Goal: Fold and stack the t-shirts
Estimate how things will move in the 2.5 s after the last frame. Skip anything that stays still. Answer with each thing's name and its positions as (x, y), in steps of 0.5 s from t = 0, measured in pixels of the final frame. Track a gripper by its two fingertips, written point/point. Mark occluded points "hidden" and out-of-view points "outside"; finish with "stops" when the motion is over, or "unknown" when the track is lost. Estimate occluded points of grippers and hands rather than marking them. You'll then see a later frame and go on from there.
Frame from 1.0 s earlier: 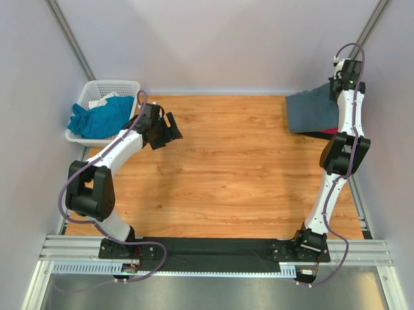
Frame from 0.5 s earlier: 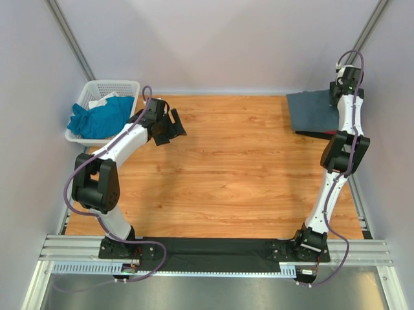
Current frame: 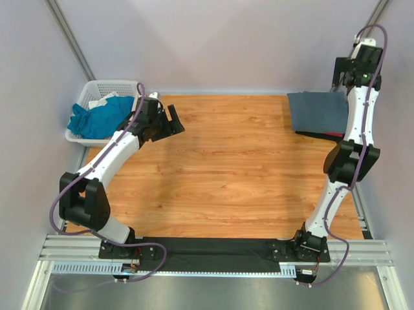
robot's left gripper: (168, 135)/(184, 129) (161, 128)/(178, 123) (161, 129)/(179, 124) (145, 119)/(166, 114) (114, 130)/(137, 123) (122, 166)/(142, 158)
robot's right gripper: (340, 82)/(366, 82) (331, 89)/(353, 96) (335, 109)/(348, 118) (333, 77)/(355, 88) (312, 102)/(332, 111) (289, 149)/(306, 160)

